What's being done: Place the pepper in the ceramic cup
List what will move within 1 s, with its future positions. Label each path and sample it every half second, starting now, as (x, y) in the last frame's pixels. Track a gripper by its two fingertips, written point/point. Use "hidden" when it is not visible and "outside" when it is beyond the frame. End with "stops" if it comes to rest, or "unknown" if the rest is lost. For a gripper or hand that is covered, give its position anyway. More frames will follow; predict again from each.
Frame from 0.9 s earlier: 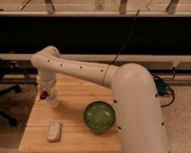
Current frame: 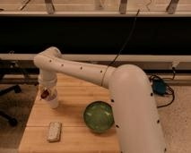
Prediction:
dark red pepper: (45, 94) (48, 96) (49, 96)
robot's right gripper: (57, 101)/(38, 95) (58, 100)/(37, 93) (58, 97)/(37, 90)

